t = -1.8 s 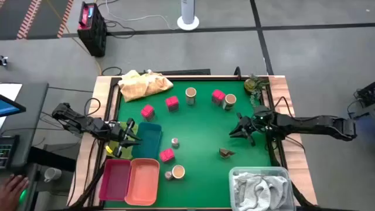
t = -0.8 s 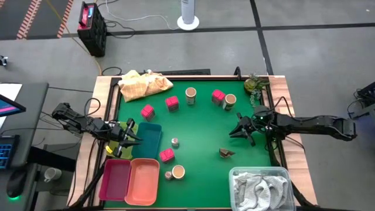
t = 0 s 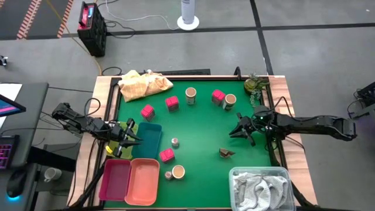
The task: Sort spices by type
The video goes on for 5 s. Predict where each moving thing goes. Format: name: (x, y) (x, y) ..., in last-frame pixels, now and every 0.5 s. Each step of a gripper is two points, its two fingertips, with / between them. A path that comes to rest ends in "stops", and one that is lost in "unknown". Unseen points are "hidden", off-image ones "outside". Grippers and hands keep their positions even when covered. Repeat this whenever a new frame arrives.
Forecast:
robot's left gripper: (143, 142)/(142, 144) (143, 142)/(142, 144) (143, 142)/(142, 144) (143, 141)/(142, 143) (143, 141)/(142, 143) (144, 139)/(143, 142) (143, 127)/(143, 130) (141, 109)/(143, 115) (145, 106)/(148, 111) (148, 103)/(153, 109) (146, 104)/(152, 111)
robot's right gripper: (230, 137)/(229, 135) (230, 137)/(229, 135) (230, 137)/(229, 135) (230, 137)/(229, 135) (230, 137)/(229, 135) (229, 135)/(229, 132) (228, 130)/(227, 127) (226, 114)/(226, 111) (225, 108)/(225, 106) (225, 99)/(226, 90) (224, 98)/(226, 87)

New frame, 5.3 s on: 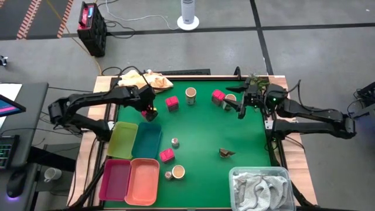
pink-lidded spice box: (148, 113) (148, 114) (149, 121) (149, 125) hidden hidden hidden (142, 151) stops
robot's left gripper: (147, 105)/(153, 112) (146, 109)/(150, 115) (146, 109)/(148, 115) (148, 129)/(147, 137) (146, 140)/(145, 149) (144, 141)/(143, 151) (155, 139)/(155, 150) (167, 147)/(169, 158) stops

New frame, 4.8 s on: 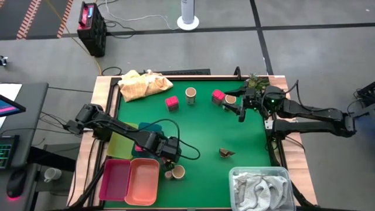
pink-lidded spice box: hidden hidden (166, 157) hidden hidden hidden hidden hidden hidden (147, 140) (147, 140)
robot's left gripper: (167, 148)/(170, 159) (166, 148)/(169, 160) (164, 147)/(169, 160) (166, 149)/(168, 159) (165, 146)/(167, 154) (151, 130)/(152, 139) (145, 134)/(144, 142) (146, 137)/(145, 147) (148, 136)/(148, 146) (161, 108)/(164, 117) (171, 93)/(174, 104)

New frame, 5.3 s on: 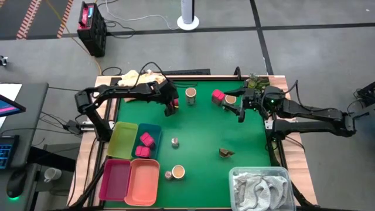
pink-lidded spice box: (172, 104) (172, 106) (163, 115) (151, 125) (147, 128) (146, 131) stops
robot's left gripper: (172, 95)/(175, 107) (171, 101)/(173, 108) (163, 109)/(163, 117) (151, 120)/(150, 128) (147, 125)/(146, 133) (146, 126)/(146, 135) (152, 120)/(154, 131) (172, 134)/(171, 146) (176, 137)/(173, 149) (178, 139)/(176, 146) (176, 135)/(174, 142)

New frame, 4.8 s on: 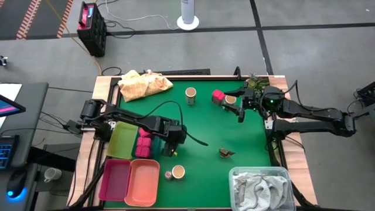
robot's left gripper: (177, 139)/(176, 145) (164, 132)/(163, 139) (136, 133)/(137, 139) (128, 131)/(131, 136) (129, 132)/(133, 139) (135, 123)/(139, 132) (164, 148)/(164, 158) (165, 163)/(166, 173) (167, 168)/(169, 181) stops

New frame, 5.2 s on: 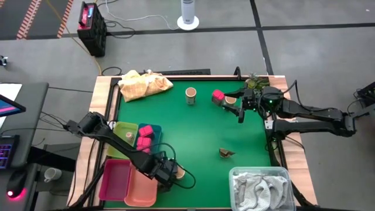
robot's left gripper: (168, 169)/(169, 181) (168, 171)/(168, 182) (169, 170)/(169, 177) (168, 166)/(168, 171) (174, 166)/(174, 178) (174, 166)/(175, 179) (175, 165)/(175, 178) (175, 168)/(175, 176) (171, 164)/(171, 171) (159, 148)/(159, 155) (143, 137)/(145, 144)

